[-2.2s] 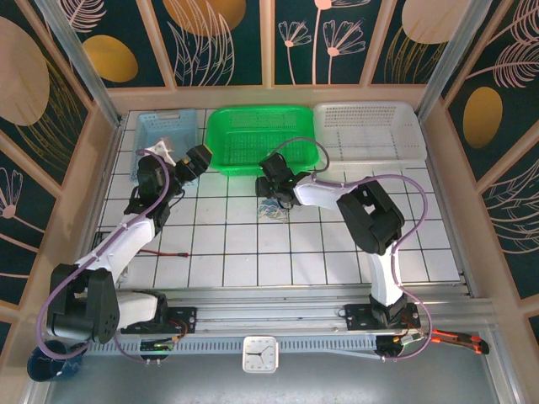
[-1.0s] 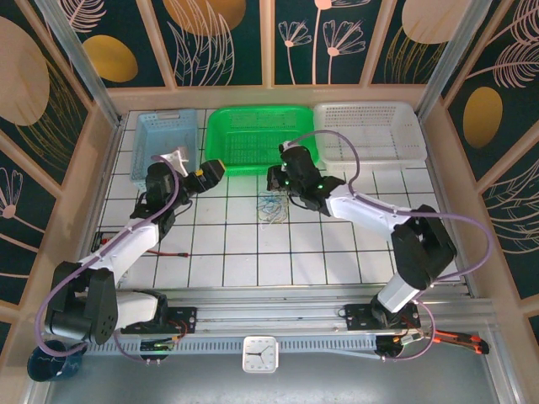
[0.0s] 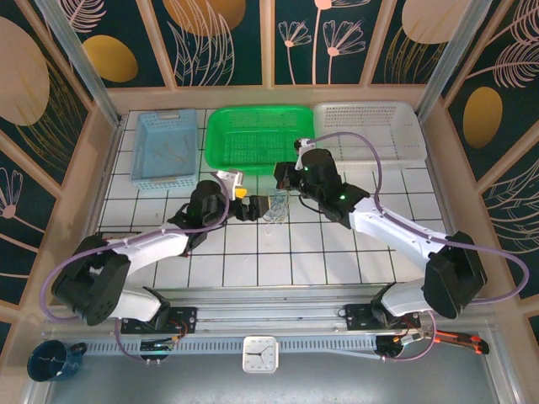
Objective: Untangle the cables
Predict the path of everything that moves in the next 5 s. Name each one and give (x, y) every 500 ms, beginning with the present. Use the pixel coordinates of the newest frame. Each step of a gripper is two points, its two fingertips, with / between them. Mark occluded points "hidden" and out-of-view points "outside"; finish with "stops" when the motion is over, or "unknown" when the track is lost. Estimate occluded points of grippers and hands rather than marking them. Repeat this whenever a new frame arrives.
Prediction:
blue cable: (277, 199) (277, 192) (276, 184) (291, 183) (296, 186) (291, 176) (287, 167) (282, 157) (291, 170) (298, 182) (291, 193)
blue cable: (274, 206) (272, 202) (271, 199) (283, 203) (289, 205) (282, 206) (275, 206) (268, 207) (264, 209) stops
white cable: (276, 211) (275, 210) (273, 208) (283, 210) (294, 209) (285, 210) (277, 212) (269, 213) stops
yellow cable: (273, 217) (273, 215) (273, 214) (279, 215) (286, 214) (278, 215) (269, 216) (261, 217) (258, 218) stops
robot's left gripper: (246, 191)/(268, 197) (265, 182)/(285, 190) (268, 193)/(278, 198) (264, 203)/(275, 207) (258, 196)/(275, 204) (272, 178)/(287, 190) (282, 174)/(292, 182) (280, 197)/(284, 199) (275, 192)/(286, 199) (271, 182)/(282, 191) (272, 183)/(282, 191)
robot's right gripper: (277, 167)/(277, 167) (277, 167)/(277, 167) (285, 138)/(286, 138) (300, 124)/(300, 124) (297, 139)/(298, 139) (285, 147)/(285, 147) (269, 144)/(269, 144) (295, 105)/(295, 105) (303, 117)/(304, 117) (303, 143)/(303, 143) (296, 150)/(296, 150)

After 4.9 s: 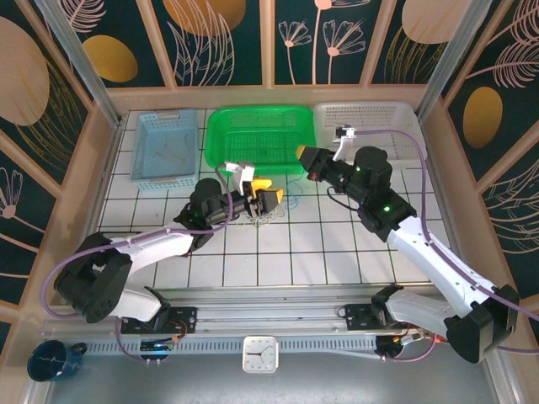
blue cable: (293, 192) (285, 196) (278, 194) (274, 192) (271, 192) (268, 191) (289, 160) (298, 158) (290, 172) (289, 187) (293, 196)
robot's left gripper: (271, 183)/(282, 191) (272, 184)/(281, 191) (265, 183)/(276, 188) (264, 181)/(275, 185) (261, 183)/(270, 186) (253, 178)/(261, 179) (251, 187)/(256, 188) (253, 191)/(263, 193) (263, 181)/(274, 186) (271, 181)/(280, 186) (281, 180)/(289, 186)
robot's right gripper: (299, 149)/(299, 149) (287, 154)/(287, 154) (279, 158)/(279, 158) (272, 159)/(272, 159) (267, 162)/(268, 162) (263, 165)/(263, 165) (309, 128)/(309, 128) (326, 124)/(327, 124) (312, 138)/(313, 138) (305, 144)/(305, 144) (303, 147)/(303, 147)

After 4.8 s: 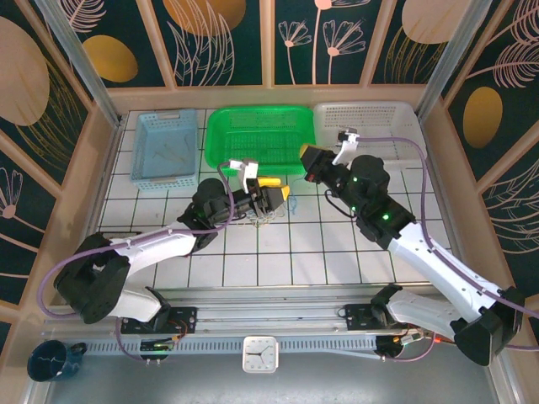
blue cable: (293, 197) (292, 195) (291, 196) (290, 196) (290, 196) (292, 194) (307, 184) (328, 169) (334, 161) (329, 142) (343, 114)
robot's left gripper: (280, 181)/(288, 188) (280, 178)/(289, 183) (285, 187)/(294, 192) (287, 188)/(294, 192) (288, 191)/(294, 194) (292, 193)/(292, 194) (291, 192)/(291, 192) (286, 201)/(286, 201) (283, 199)/(283, 199) (289, 185)/(290, 186) (283, 177)/(301, 186)
robot's right gripper: (304, 147)/(304, 147) (300, 148)/(300, 148) (299, 146)/(299, 146) (298, 147)/(298, 147) (298, 147)/(298, 147) (298, 147)/(298, 147) (341, 134)/(341, 134) (388, 125)/(388, 125) (400, 108)/(400, 108) (372, 94)/(372, 94) (372, 38)/(372, 38)

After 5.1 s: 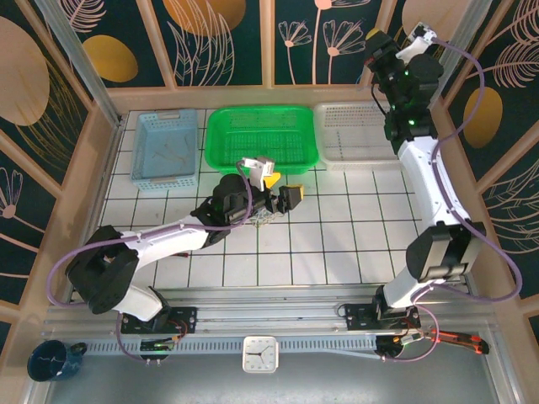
blue cable: (347, 109) (349, 116) (348, 129) (341, 142) (347, 143) stops
robot's left gripper: (280, 176)/(302, 186) (273, 172)/(295, 183) (269, 174)/(292, 184) (269, 174)/(292, 185) (267, 175)/(290, 184) (244, 180)/(267, 179) (233, 189)/(252, 181) stops
robot's right gripper: (373, 32)/(373, 32) (375, 39)/(375, 39) (370, 64)/(370, 64) (359, 105)/(364, 109) (365, 96)/(380, 109) (301, 145)/(315, 150) (263, 181)/(279, 179) (261, 186)/(274, 184) (265, 202)/(274, 200) (264, 181)/(278, 178) (267, 192)/(280, 188)

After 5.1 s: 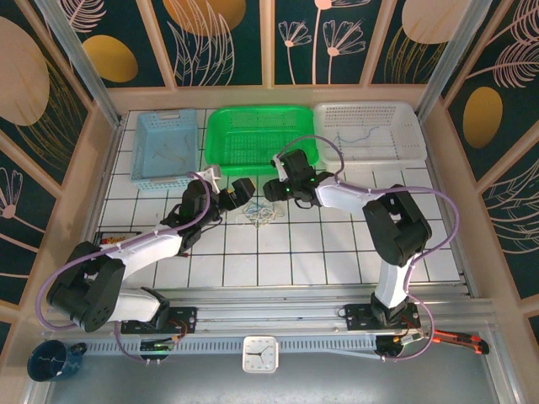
blue cable: (259, 210) (259, 210) (261, 209) (264, 208) (271, 199) (271, 196) (269, 189) (290, 189) (298, 187) (286, 180) (280, 160)
white cable: (266, 214) (266, 214) (267, 213) (269, 212) (273, 207) (273, 207) (269, 207) (287, 206) (294, 207) (284, 211) (271, 217)
yellow cable: (257, 219) (257, 219) (258, 218) (259, 217) (275, 209) (275, 209) (266, 211) (281, 211) (287, 213) (279, 217) (266, 227)
robot's left gripper: (232, 191)/(251, 183) (232, 192)/(251, 183) (233, 192)/(252, 183) (232, 194)/(251, 185) (240, 194)/(259, 190) (259, 189)/(279, 193) (268, 195)/(280, 198) (262, 207)/(273, 209) (260, 200)/(276, 205) (283, 181)/(297, 191) (286, 194)/(288, 196)
robot's right gripper: (268, 191)/(281, 187) (269, 193)/(279, 190) (269, 188)/(269, 188) (273, 175)/(273, 175) (277, 161)/(277, 161) (274, 157)/(275, 157) (266, 146)/(266, 146) (304, 102)/(304, 102) (301, 112)/(301, 112) (280, 119)/(281, 119) (277, 89)/(278, 88)

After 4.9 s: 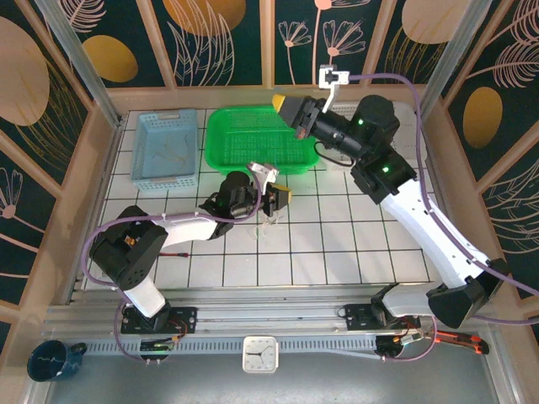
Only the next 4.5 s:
blue cable: (276, 167) (294, 133) (302, 122) (330, 121) (359, 121) (371, 126) (343, 123) (337, 108) (352, 88) (343, 121)
robot's left gripper: (288, 190)/(291, 192) (276, 206)/(282, 210) (274, 210)/(282, 214) (273, 217)/(278, 219) (274, 220)/(274, 220) (269, 215)/(280, 221) (265, 203)/(284, 213) (256, 186)/(278, 195) (253, 177)/(277, 185) (253, 177)/(277, 185)
robot's right gripper: (275, 99)/(275, 99) (311, 58)/(311, 58) (326, 41)/(326, 41) (358, 12)/(358, 12) outside (405, 32)/(405, 32) (380, 34)/(380, 34) (365, 12)/(365, 12) outside (356, 76)/(356, 76)

